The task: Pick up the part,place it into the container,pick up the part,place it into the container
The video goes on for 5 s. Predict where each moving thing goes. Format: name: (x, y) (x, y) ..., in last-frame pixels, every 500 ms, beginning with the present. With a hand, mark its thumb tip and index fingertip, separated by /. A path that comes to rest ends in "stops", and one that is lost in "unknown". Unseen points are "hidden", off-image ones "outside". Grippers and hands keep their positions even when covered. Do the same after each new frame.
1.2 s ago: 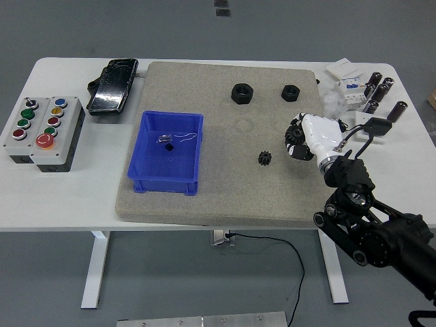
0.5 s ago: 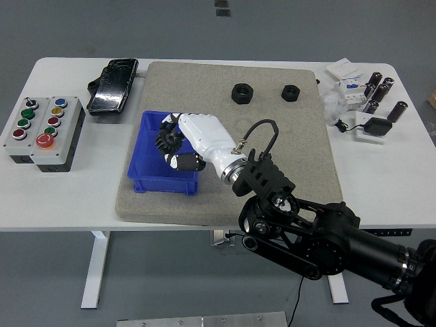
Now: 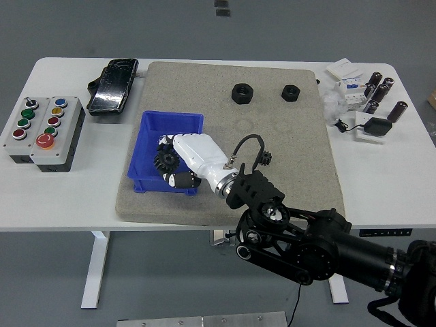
large black gear: (166, 161) (163, 167) (159, 174) stops
small black gear: (265, 158) (265, 158) (265, 158) (265, 158) (265, 158) (265, 158) (263, 158) (261, 153) (209, 132) (185, 164) (181, 175)
white five-fingered robot hand: (162, 173)/(159, 148) (162, 175)/(159, 144) (171, 170)/(172, 136) (223, 146)/(234, 116) (252, 164)/(260, 142) (259, 167)/(262, 150) (260, 165)/(260, 152) (258, 161)/(257, 147) (207, 141)/(205, 125) (181, 159)/(178, 140) (173, 159)/(183, 130)

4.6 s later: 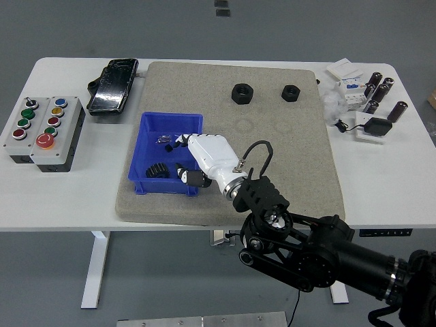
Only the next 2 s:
white five-fingered robot hand: (177, 165)/(174, 145) (172, 158)/(185, 126) (260, 110)/(277, 91) (387, 114)/(372, 92) (431, 129)/(411, 104)

